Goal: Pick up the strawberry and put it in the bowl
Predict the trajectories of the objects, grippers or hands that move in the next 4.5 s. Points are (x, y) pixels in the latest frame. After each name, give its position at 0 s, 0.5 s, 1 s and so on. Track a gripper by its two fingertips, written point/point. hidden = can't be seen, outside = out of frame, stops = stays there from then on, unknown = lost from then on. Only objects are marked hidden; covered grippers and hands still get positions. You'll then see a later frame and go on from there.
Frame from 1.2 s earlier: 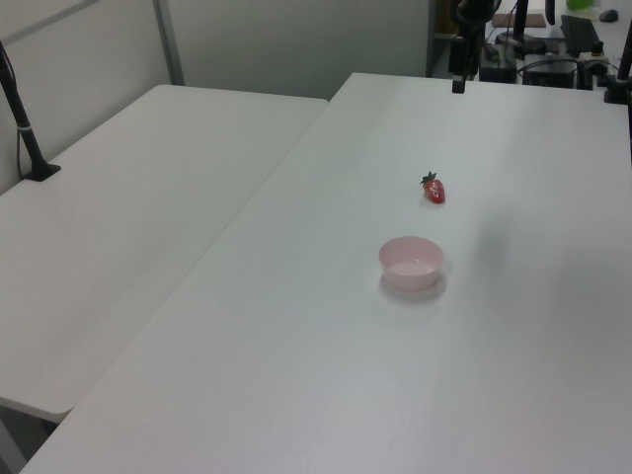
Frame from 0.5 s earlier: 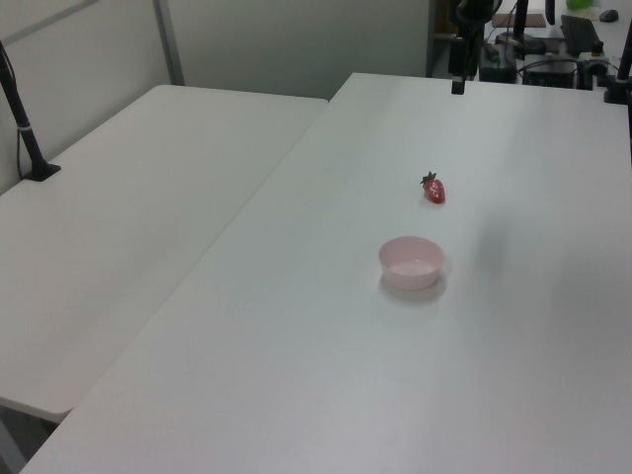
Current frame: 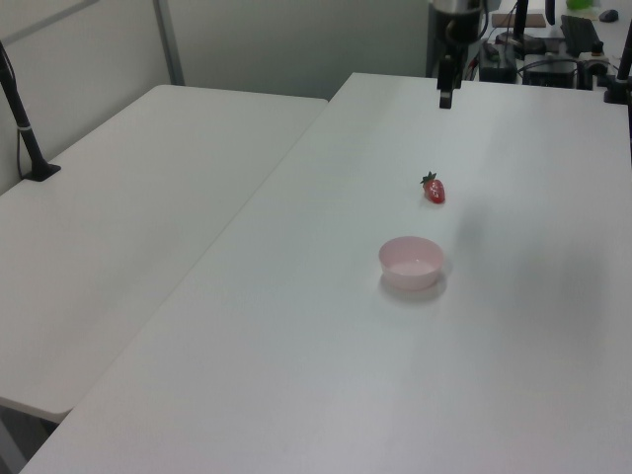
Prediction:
red strawberry: (433, 190) (433, 190) (433, 190) (433, 191) (426, 180) (413, 182) (405, 233) (406, 260) (410, 265) (410, 267)
gripper: (455, 91)/(446, 109) (440, 148)/(431, 168) (444, 173)/(426, 192) (433, 195)/(420, 206) (428, 185)/(418, 193) (408, 173)/(398, 180) (402, 248)/(394, 260) (401, 239)/(385, 265) (432, 139)/(418, 161) unknown

